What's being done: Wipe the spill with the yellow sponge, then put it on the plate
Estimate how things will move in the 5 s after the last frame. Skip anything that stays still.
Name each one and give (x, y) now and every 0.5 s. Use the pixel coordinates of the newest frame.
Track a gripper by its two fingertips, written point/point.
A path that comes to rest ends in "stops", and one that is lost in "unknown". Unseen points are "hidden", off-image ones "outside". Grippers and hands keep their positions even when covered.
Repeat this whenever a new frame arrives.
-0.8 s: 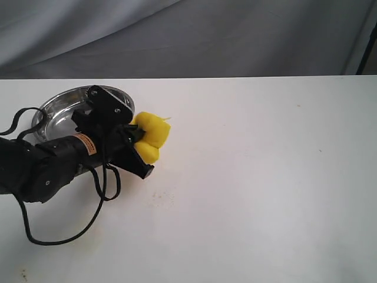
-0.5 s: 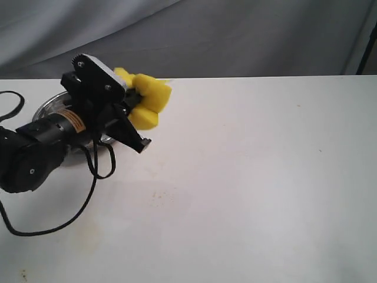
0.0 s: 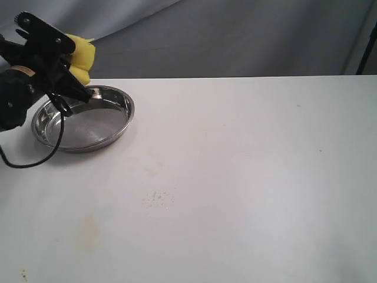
yellow sponge: (75, 59) (91, 98) (88, 111) stops
robot's left gripper: (70, 54)/(74, 57) (91, 90)/(94, 92) (73, 76)/(109, 97) (61, 68)/(104, 87) (51, 53)/(99, 66) (35, 41)/(77, 48) (11, 62)/(53, 66) outside/(22, 90) outside outside outside

